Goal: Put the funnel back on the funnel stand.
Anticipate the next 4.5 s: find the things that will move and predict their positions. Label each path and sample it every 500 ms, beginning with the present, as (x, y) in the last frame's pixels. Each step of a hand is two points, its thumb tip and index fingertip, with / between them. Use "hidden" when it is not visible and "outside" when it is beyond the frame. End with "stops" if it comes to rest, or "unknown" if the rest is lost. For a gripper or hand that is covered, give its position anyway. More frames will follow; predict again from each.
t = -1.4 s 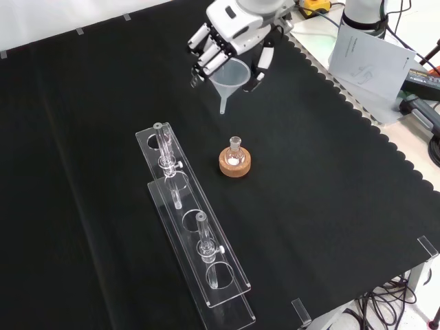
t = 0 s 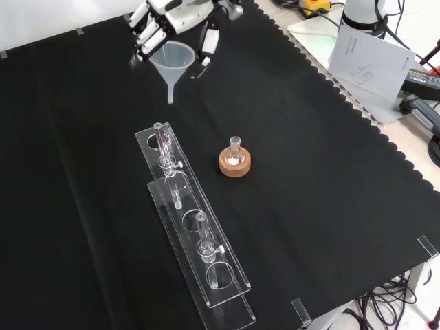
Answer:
translucent plastic funnel: (172, 64) (170, 77) (167, 90) (166, 101) (164, 110) (164, 120) (158, 128) (154, 133) stops
white five-fingered robot hand: (192, 77)/(133, 65) (190, 89)/(131, 80) (188, 102)/(129, 94) (186, 112)/(127, 107) (185, 120)/(127, 118) (184, 129)/(128, 131) (194, 131)/(129, 132) (203, 126)/(132, 126) (212, 104)/(139, 99) (219, 85)/(145, 74)

